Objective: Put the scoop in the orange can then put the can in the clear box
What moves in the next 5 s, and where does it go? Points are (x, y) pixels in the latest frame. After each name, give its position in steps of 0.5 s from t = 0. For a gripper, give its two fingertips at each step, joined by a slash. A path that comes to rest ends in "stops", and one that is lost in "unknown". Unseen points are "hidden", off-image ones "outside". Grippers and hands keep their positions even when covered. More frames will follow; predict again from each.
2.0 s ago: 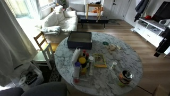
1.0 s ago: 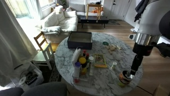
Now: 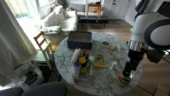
orange can: (126, 77) (126, 77) (126, 77) (127, 77) (129, 74) (125, 69) (116, 70) (107, 73) (106, 74) (105, 76) (105, 76)
gripper: (133, 70)/(128, 76) (129, 71)/(121, 76) (127, 74)/(121, 77) (125, 76)/(123, 76) (127, 74)/(126, 74) (127, 67)/(126, 68) (111, 71)/(110, 72) (107, 75)/(106, 76) (106, 75)/(105, 77) (106, 71)/(102, 77) (108, 75)/(103, 83)

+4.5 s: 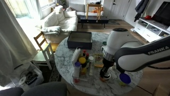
translucent white scoop: (98, 84) (98, 84) (98, 84) (98, 84) (98, 84) (98, 84) (98, 84) (98, 84) (98, 83) (100, 78) (101, 74)
gripper: (105, 71)/(102, 77) (108, 75)/(103, 83) (112, 79)/(104, 84) (110, 81)/(100, 82) (107, 83)/(100, 84) (106, 84)/(100, 84) (108, 83)/(98, 83) (103, 83)/(99, 83) (101, 82)/(101, 82) (103, 78)/(102, 78) (106, 70)/(105, 71)

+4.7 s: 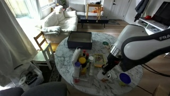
translucent white scoop: (101, 75) (101, 73) (101, 70) (101, 69) (101, 69) (101, 70) (101, 71) (101, 70) (101, 68) (103, 68) (104, 70)
gripper: (104, 74)/(104, 74) (107, 71)/(106, 71) (105, 70)/(104, 70) (103, 68)/(103, 68) (103, 69)/(103, 69) (103, 70)/(103, 70) (103, 71)/(103, 71) (103, 70)/(103, 70) (103, 68)/(103, 68) (105, 69)/(105, 69) (106, 70)/(106, 70)

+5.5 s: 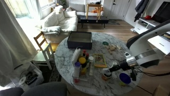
gripper: (108, 71)/(106, 72) (110, 67)/(107, 69) (112, 65)/(108, 67) (116, 66)/(111, 68) (119, 68)/(113, 70) (118, 68)/(113, 70) (117, 69)/(112, 71) (116, 69)/(112, 71) (115, 70)/(111, 71) (114, 70)/(111, 71) (113, 71)/(110, 73)

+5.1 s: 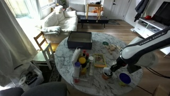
orange can: (107, 74) (108, 71) (108, 68) (108, 65) (101, 58) (93, 63) (91, 65) (89, 67) (88, 69) (87, 71) (86, 74)
translucent white scoop: (107, 70) (108, 67) (108, 64) (109, 61) (103, 54) (94, 59) (92, 62) (89, 65) (88, 67) (87, 70) (85, 73)
gripper: (113, 72)/(110, 73) (112, 72)/(111, 73) (112, 69)/(111, 70) (111, 60)/(111, 61) (105, 52)/(104, 53) (96, 57)/(96, 58) (95, 57)/(95, 59) (92, 60)/(91, 62) (90, 62)/(89, 63) (89, 64)/(89, 66) (88, 68)/(88, 69)

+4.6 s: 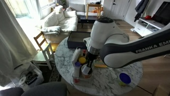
orange can: (87, 71) (86, 74) (86, 75) (86, 76) (86, 77) (86, 77) stops
translucent white scoop: (86, 70) (85, 73) (85, 74) (85, 75) stops
gripper: (89, 65)/(88, 66) (88, 68)/(88, 70) (89, 70)/(88, 71) (89, 71)/(88, 72) (89, 71)/(88, 73) (89, 72)/(88, 74) (89, 72)/(88, 74) (88, 71)/(88, 72) (88, 69)/(87, 72) (89, 67)/(87, 69) (91, 61)/(88, 65)

